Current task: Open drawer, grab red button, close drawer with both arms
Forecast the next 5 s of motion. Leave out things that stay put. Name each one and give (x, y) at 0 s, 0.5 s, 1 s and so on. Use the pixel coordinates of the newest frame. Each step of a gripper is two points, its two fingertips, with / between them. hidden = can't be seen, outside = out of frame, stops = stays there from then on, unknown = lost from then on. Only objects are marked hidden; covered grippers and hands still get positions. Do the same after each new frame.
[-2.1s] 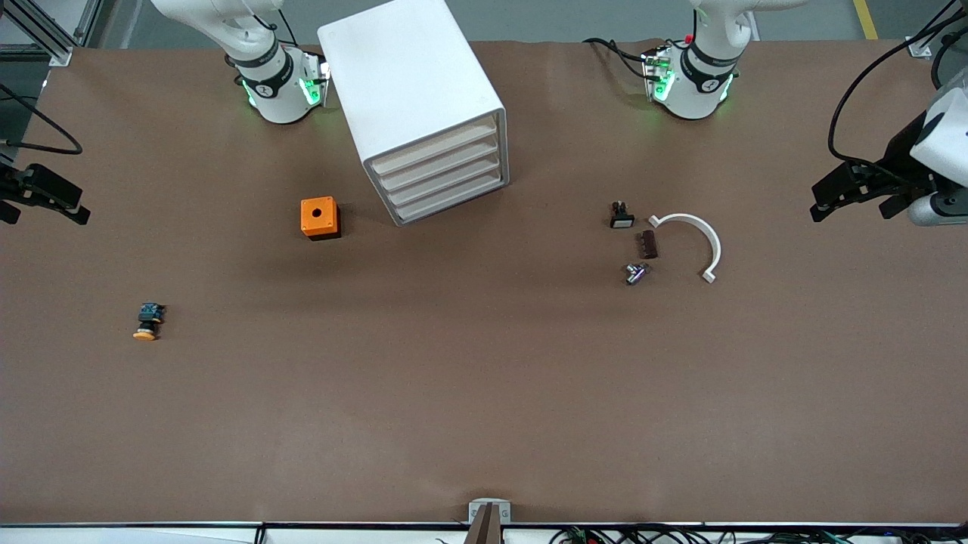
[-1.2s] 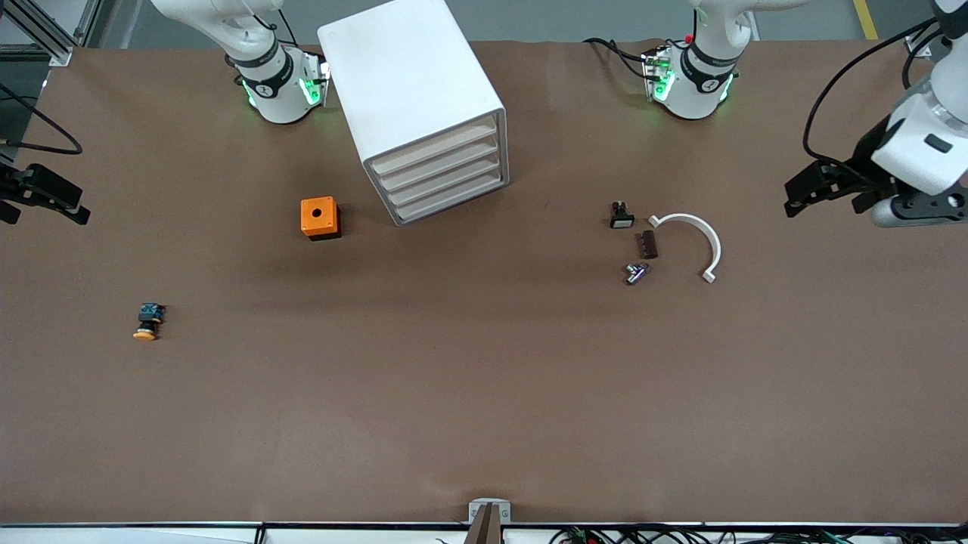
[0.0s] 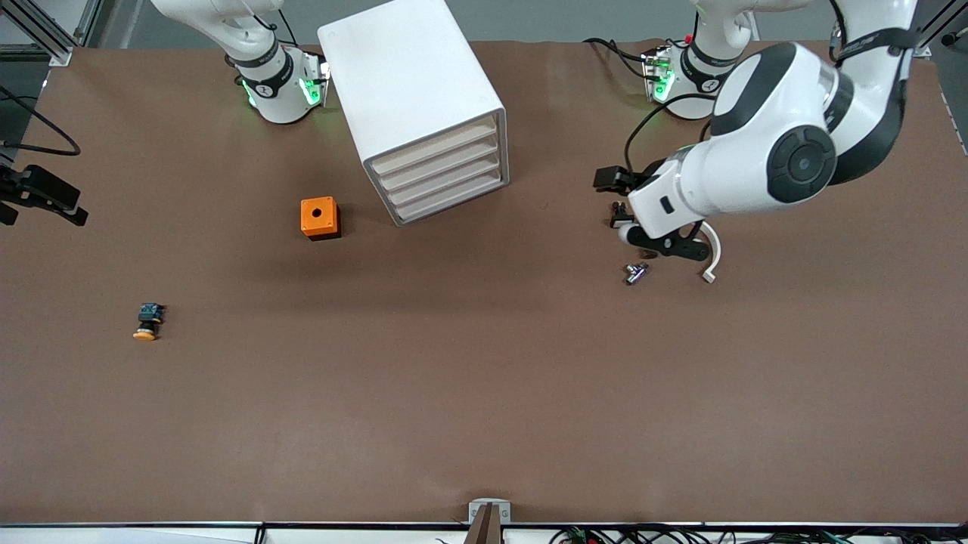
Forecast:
white cabinet drawer: (419, 110) (419, 110) (419, 110) (419, 110) (419, 110) (419, 110) (419, 110) (419, 110) (419, 110) (424, 123) (436, 152)
robot's left gripper: (598, 187)/(645, 199) (522, 189)/(560, 202) (501, 199)/(527, 216) (483, 185)/(495, 205) (464, 169)/(473, 191) (456, 161)/(462, 183) (440, 158)/(447, 176) (442, 161)/(446, 172) (439, 158)/(442, 164) (442, 162)/(443, 165) (454, 190)/(456, 193)
robot's right gripper: (18, 220)/(83, 220) (25, 225)/(90, 226) (48, 231)/(110, 232) (120, 207)/(178, 215) (160, 188)/(215, 203) (183, 178)/(237, 198) (183, 177)/(237, 197) (186, 176)/(240, 197) (198, 174)/(252, 193) (237, 163)/(291, 184) (255, 158)/(306, 180)

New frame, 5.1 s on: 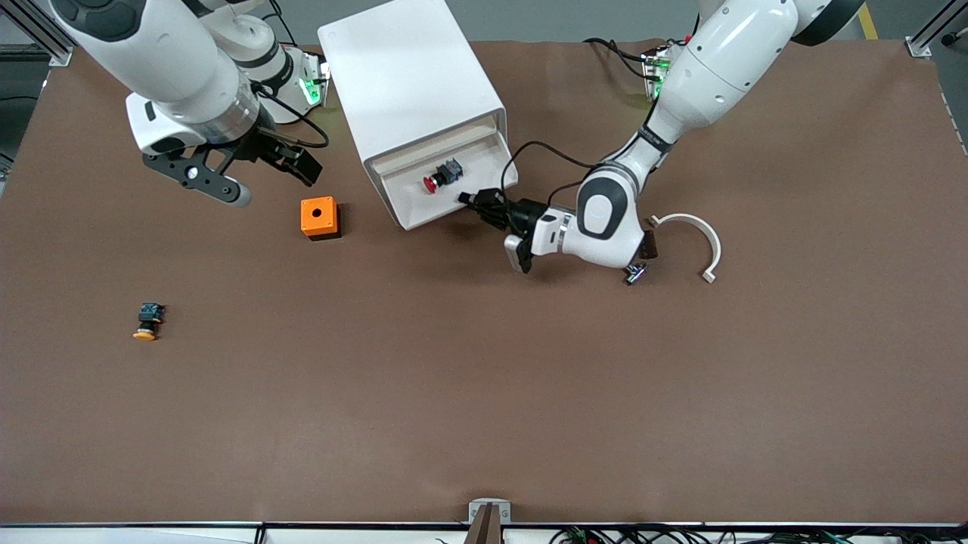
white cabinet drawer: (437, 156) (452, 184) (455, 193) stops
red push button: (443, 175) (459, 204) (462, 213) (461, 216) (461, 216) (461, 216) (461, 216) (461, 216) (407, 225) (341, 235) (275, 245)
robot's left gripper: (457, 196)/(459, 199) (477, 228)/(478, 231) (483, 236)/(488, 244) (520, 252)/(541, 268) (569, 274)/(601, 290) (599, 290)/(639, 304) (582, 294)/(626, 298) (564, 297)/(607, 288) (533, 286)/(575, 274) (511, 280)/(552, 268) (481, 263)/(521, 252)
robot's right gripper: (258, 157)/(309, 179) (295, 154)/(343, 180) (377, 174)/(416, 205) (412, 198)/(444, 231) (437, 195)/(468, 227) (442, 195)/(471, 227) (445, 198)/(473, 229) (455, 206)/(469, 221) (456, 208)/(470, 223) (400, 206)/(419, 221) (266, 237)/(290, 246)

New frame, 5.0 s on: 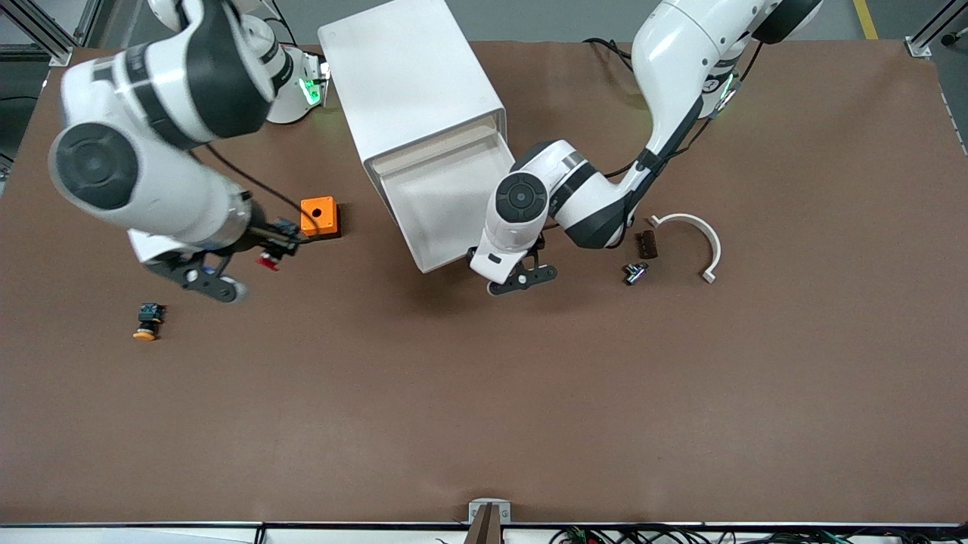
white cabinet drawer: (455, 195) (447, 181) (433, 149) (423, 122) (419, 110) stops
red push button: (277, 245) (201, 276) (188, 304) (187, 314) (190, 314) (194, 314) (200, 316) stops
robot's left gripper: (482, 263)/(521, 252) (463, 248)/(503, 238) (437, 219)/(476, 208) (416, 191)/(454, 180) (416, 196)/(454, 184) (494, 270)/(537, 260) (563, 296)/(611, 289) (681, 293)/(736, 287) (754, 241)/(812, 228) (781, 197)/(838, 185) (811, 181)/(872, 178)
robot's right gripper: (268, 236)/(292, 246) (189, 272)/(213, 276) (170, 303)/(193, 304) (178, 311)/(199, 310) (177, 311)/(198, 311) (183, 310)/(203, 310) (187, 313)/(206, 313) (182, 315)/(209, 315) (150, 303)/(195, 303) (84, 260)/(140, 259) (51, 252)/(110, 251)

